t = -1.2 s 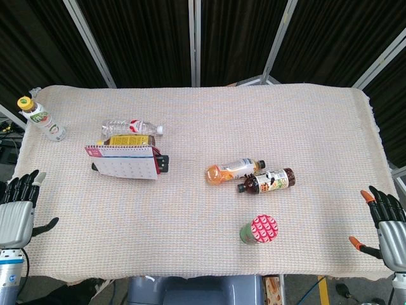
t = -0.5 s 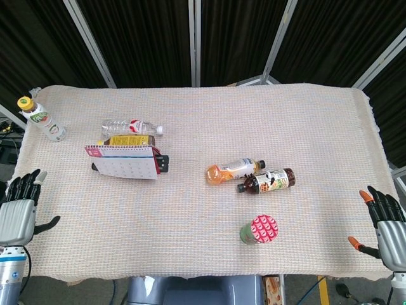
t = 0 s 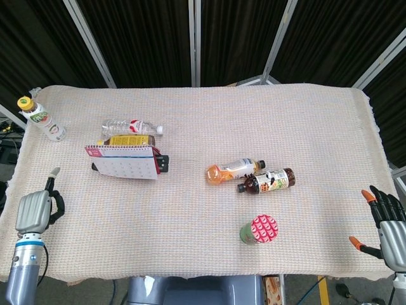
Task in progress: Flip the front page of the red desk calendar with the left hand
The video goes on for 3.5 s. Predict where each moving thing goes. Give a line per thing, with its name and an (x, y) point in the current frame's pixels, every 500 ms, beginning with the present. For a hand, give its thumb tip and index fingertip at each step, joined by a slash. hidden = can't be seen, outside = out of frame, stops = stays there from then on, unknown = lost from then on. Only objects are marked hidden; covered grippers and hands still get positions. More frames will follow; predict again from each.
red desk calendar: (125, 161) (125, 161) (125, 161) (125, 162) (126, 160) (124, 146) (125, 150) (128, 159)
left hand: (55, 192)/(58, 168) (81, 193)/(85, 173) (92, 190)/(98, 172) (103, 185)/(107, 168) (110, 175)/(116, 162) (109, 168)/(108, 138) (110, 172)/(108, 134) (112, 179)/(112, 136)

